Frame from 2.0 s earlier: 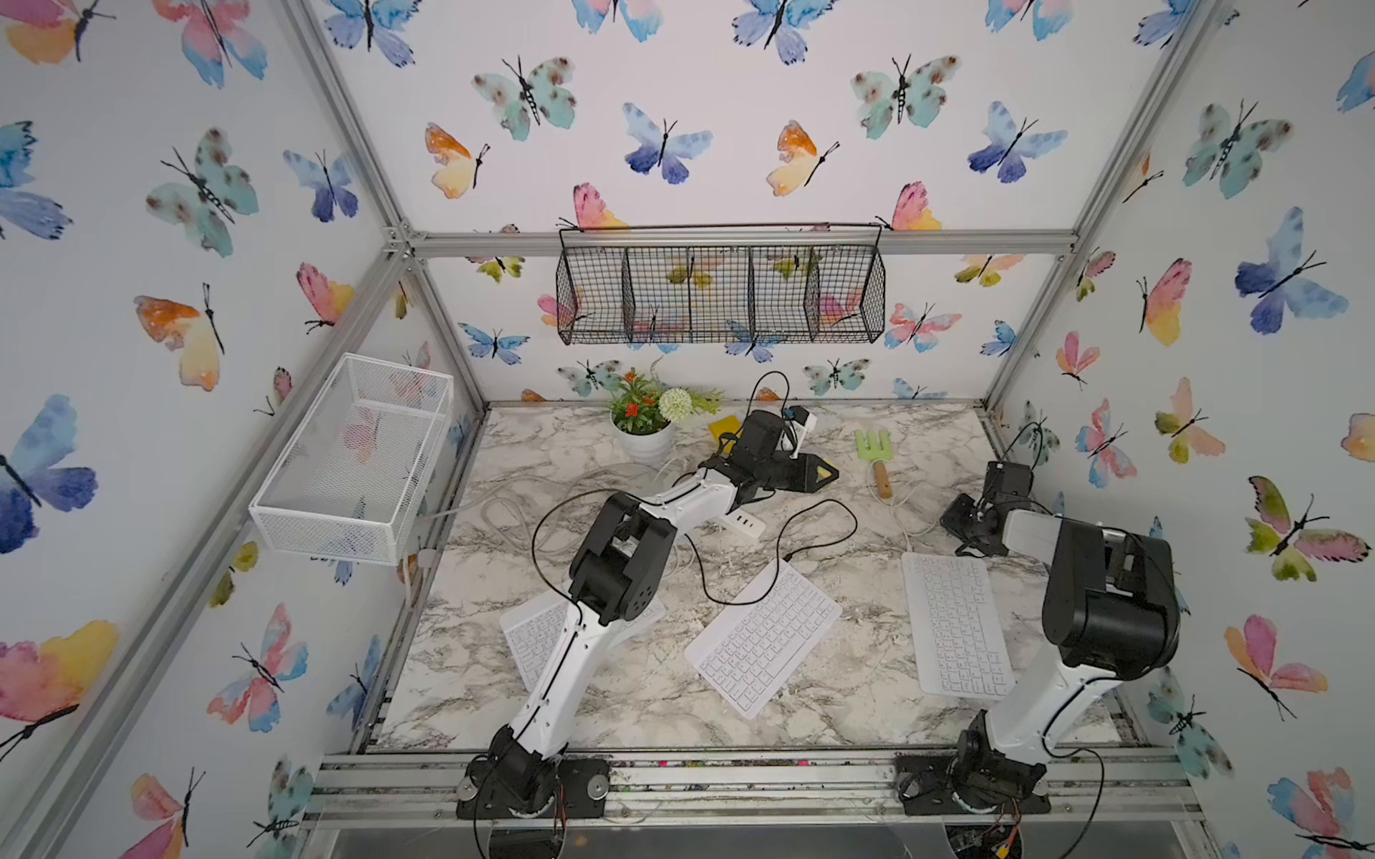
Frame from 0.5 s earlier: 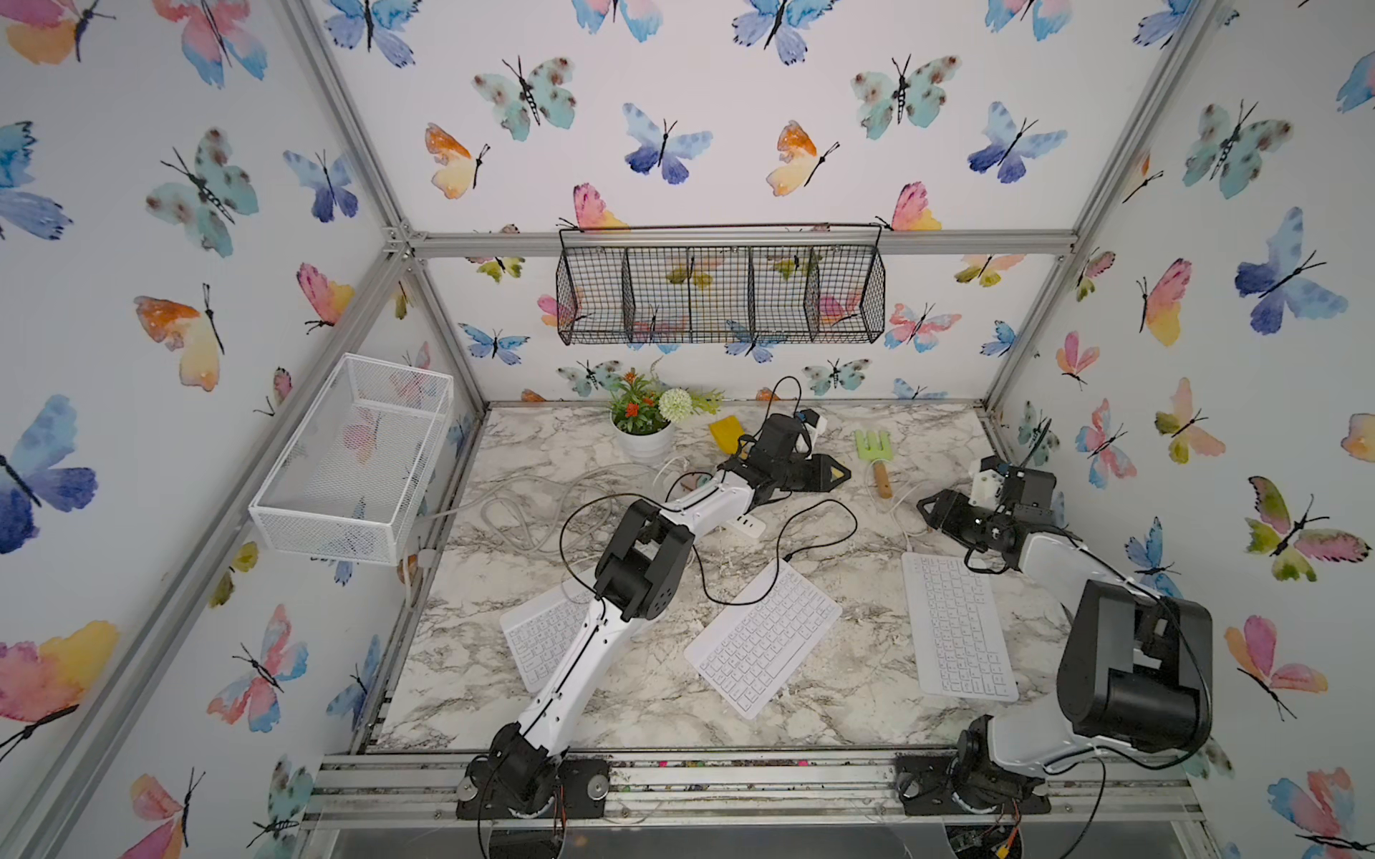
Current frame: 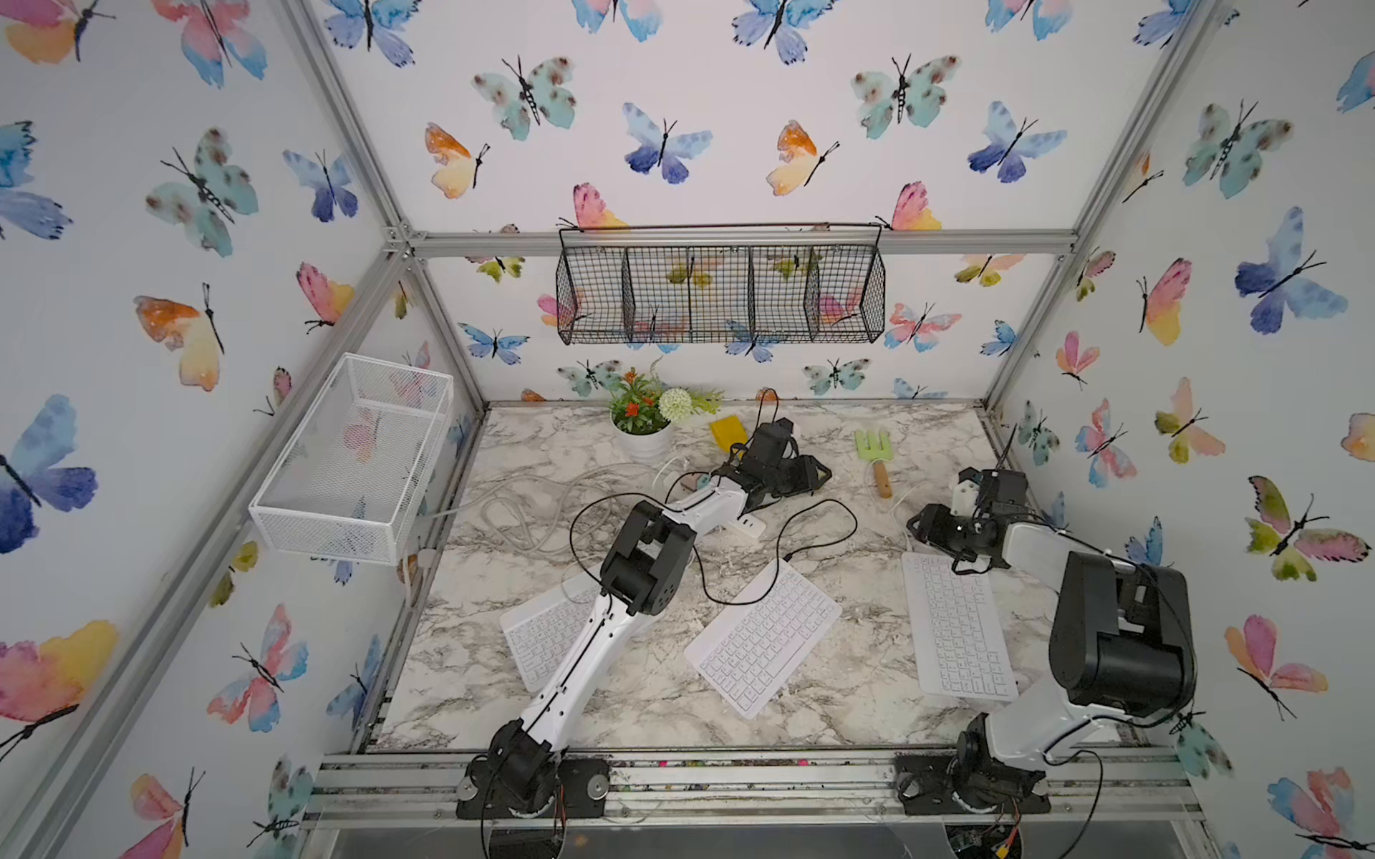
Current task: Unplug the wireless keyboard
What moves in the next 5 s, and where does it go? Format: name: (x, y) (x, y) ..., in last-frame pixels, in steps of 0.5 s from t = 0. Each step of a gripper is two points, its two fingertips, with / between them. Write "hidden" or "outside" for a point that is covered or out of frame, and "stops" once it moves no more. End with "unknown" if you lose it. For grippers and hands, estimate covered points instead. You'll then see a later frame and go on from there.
robot's left gripper: (813, 475)/(828, 471) (807, 471)/(834, 463) (804, 448)/(837, 445) (814, 476)/(839, 478) (873, 554)/(889, 566) (889, 574)/(902, 590) (878, 573)/(894, 590) (876, 568)/(893, 584) (871, 574)/(888, 589) (862, 574)/(879, 589) (857, 571)/(873, 585)
robot's right gripper: (909, 524)/(931, 535) (901, 533)/(922, 540) (902, 538)/(924, 544) (903, 539)/(923, 544) (904, 538)/(918, 542) (904, 540)/(911, 542) (902, 541)/(904, 542) (898, 529)/(907, 531) (901, 546)/(913, 549) stops

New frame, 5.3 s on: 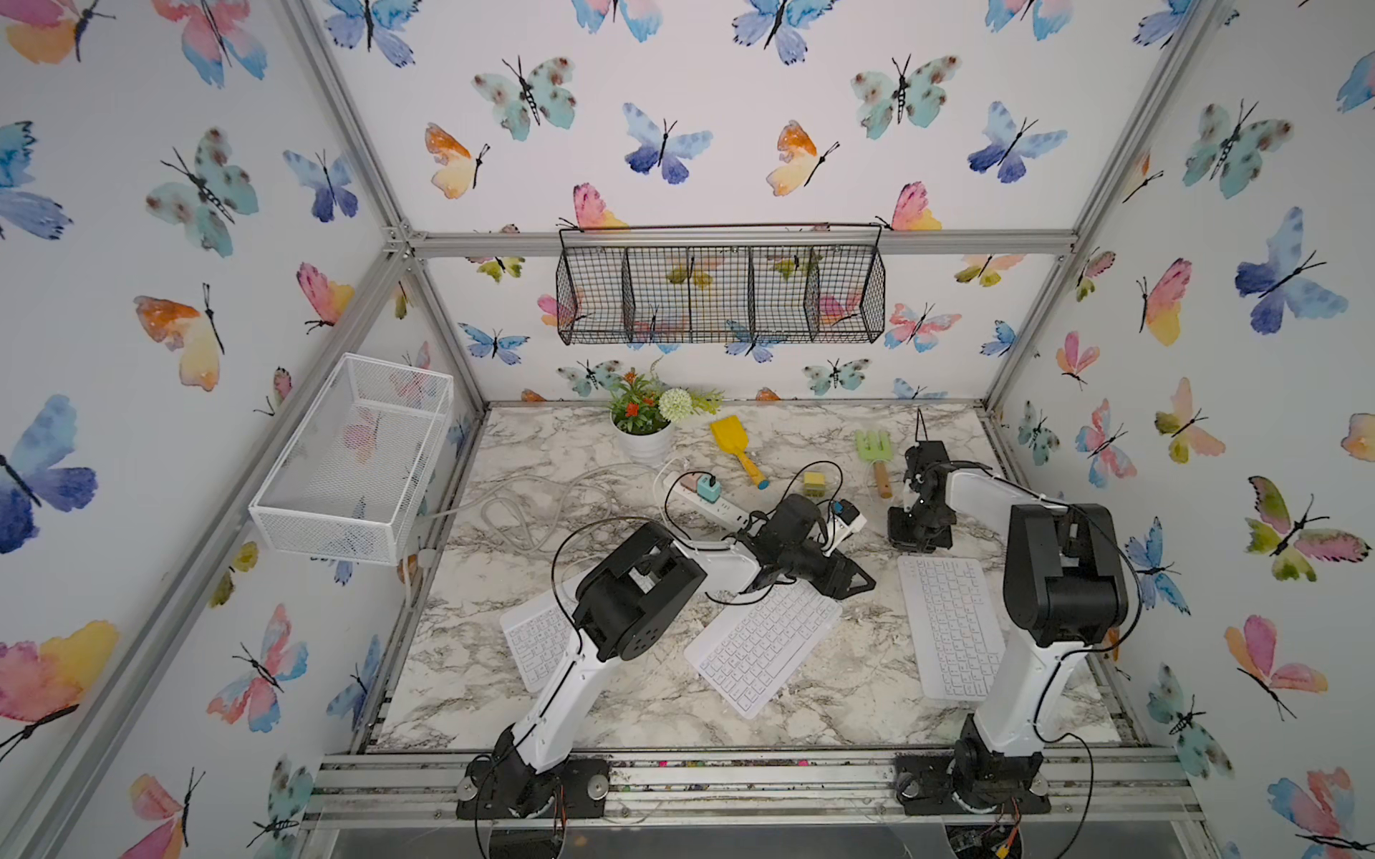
robot's left gripper: (857, 569)/(874, 583) (857, 566)/(875, 579) (870, 561)/(892, 574) (887, 560)/(909, 570) (903, 567)/(910, 569) stops
robot's right gripper: (899, 552)/(907, 553) (900, 551)/(905, 552) (899, 534)/(905, 535) (895, 530)/(900, 531) (894, 528)/(899, 529) (887, 526)/(902, 530) (896, 528)/(902, 530) (896, 526)/(902, 528) (898, 526)/(903, 528) (896, 524)/(901, 526) (902, 502)/(908, 503)

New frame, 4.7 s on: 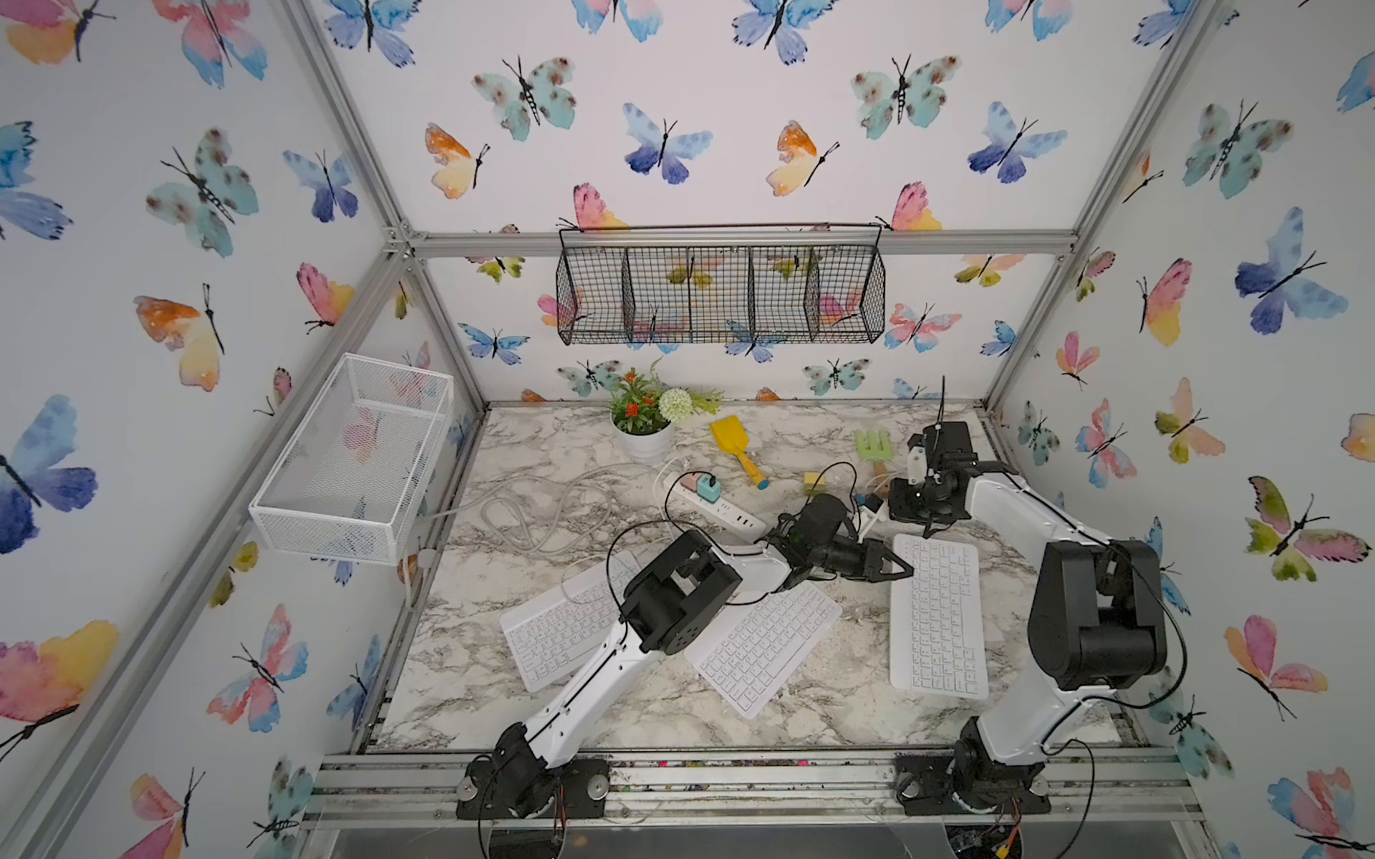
robot's left gripper: (908, 569)/(910, 569) (908, 569)/(911, 569) (902, 571)/(916, 571) (892, 557)/(918, 557) (873, 544)/(905, 547) (852, 514)/(883, 517) (786, 500)/(812, 500) (715, 513)/(739, 507) (666, 511)/(690, 500) (627, 503)/(649, 488) (632, 501)/(652, 486)
robot's right gripper: (894, 510)/(900, 511) (928, 514)/(933, 515) (952, 529)/(958, 531) (937, 521)/(959, 528) (941, 510)/(966, 518) (935, 498)/(959, 506) (884, 485)/(904, 490) (819, 494)/(835, 491) (751, 506)/(764, 495) (712, 500)/(724, 486) (704, 496)/(714, 485)

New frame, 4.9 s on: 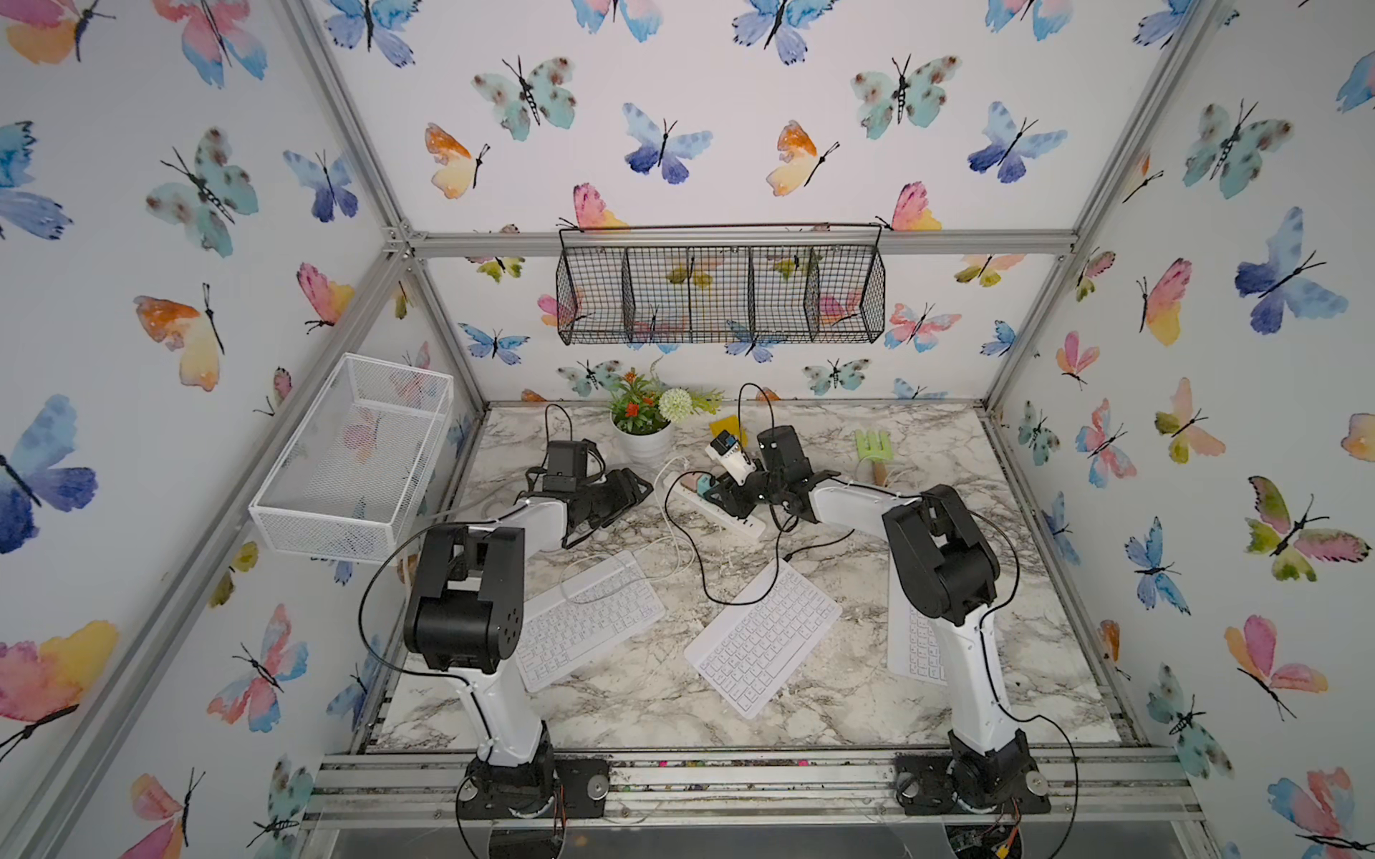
teal charger: (707, 487) (705, 485) (696, 488) (687, 490) (685, 491) (682, 492) (680, 494) (679, 492) (679, 492) (679, 492) (678, 479)
white power strip: (718, 507) (715, 507) (708, 512) (700, 518) stops
robot's right gripper: (704, 496)/(715, 483) (703, 494)/(710, 486) (690, 499)/(698, 490) (685, 501)/(692, 492) (677, 503)/(685, 494) (675, 503)/(683, 493) (673, 505)/(682, 495) (674, 504)/(682, 495) (678, 504)/(686, 495) (679, 507)/(687, 497) (668, 490)/(674, 479)

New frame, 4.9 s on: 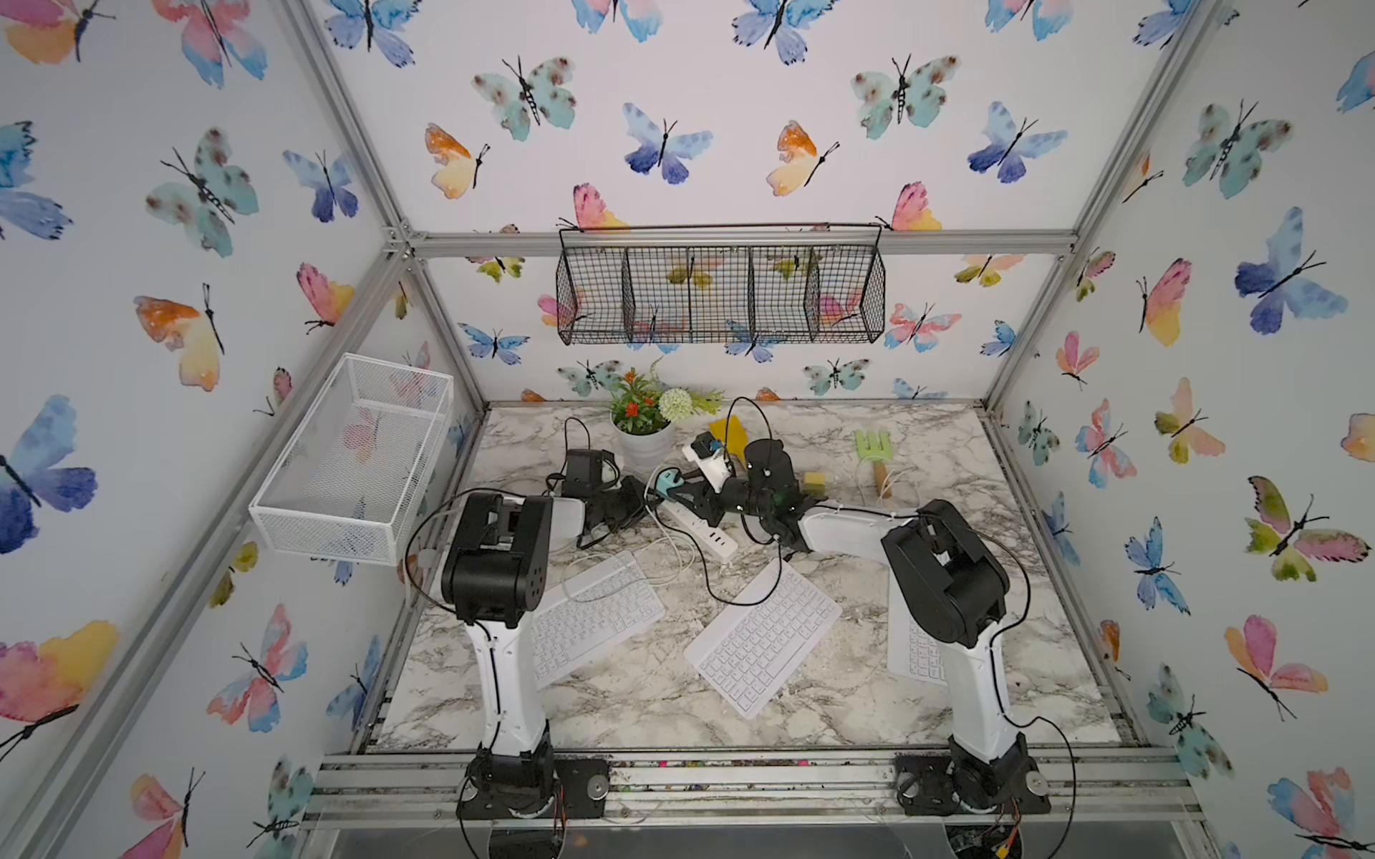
teal charger: (668, 481) (706, 473) (737, 497) (757, 506) stops
robot's left gripper: (654, 507)/(662, 501) (649, 504)/(661, 493) (626, 480)/(646, 465) (676, 476)/(698, 473) (711, 474)/(728, 485) (694, 467)/(716, 479) (739, 493)/(750, 514) (755, 511)/(759, 533) (761, 526)/(762, 540) stops
robot's right gripper: (669, 491)/(676, 481) (703, 482)/(710, 473) (740, 504)/(747, 495) (758, 512)/(761, 501) (764, 521)/(764, 510) (764, 525)/(766, 515) (765, 524)/(765, 513) (767, 529)/(766, 518) (767, 532)/(767, 521) (767, 529)/(767, 519) (766, 508)/(771, 493)

